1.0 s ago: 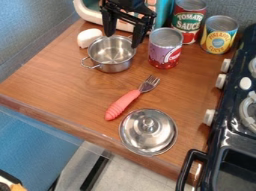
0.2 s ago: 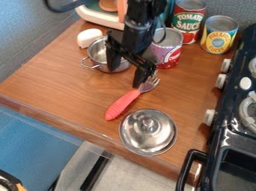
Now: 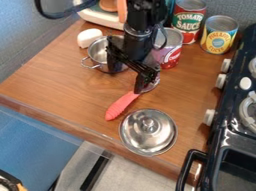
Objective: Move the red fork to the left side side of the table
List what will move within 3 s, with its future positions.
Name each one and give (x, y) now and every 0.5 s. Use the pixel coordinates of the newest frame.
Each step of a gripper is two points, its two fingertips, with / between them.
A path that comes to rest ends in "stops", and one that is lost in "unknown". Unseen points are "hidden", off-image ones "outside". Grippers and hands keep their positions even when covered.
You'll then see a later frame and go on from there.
red-handled fork: (131, 98) (131, 98) (122, 93) (103, 71) (63, 45) (44, 53) (46, 69)
black robot gripper: (113, 73)/(137, 94) (105, 93)/(129, 110) (108, 101)/(122, 109) (87, 77)/(100, 85) (46, 50)/(59, 58) (28, 57)/(42, 65) (32, 74)/(45, 81)

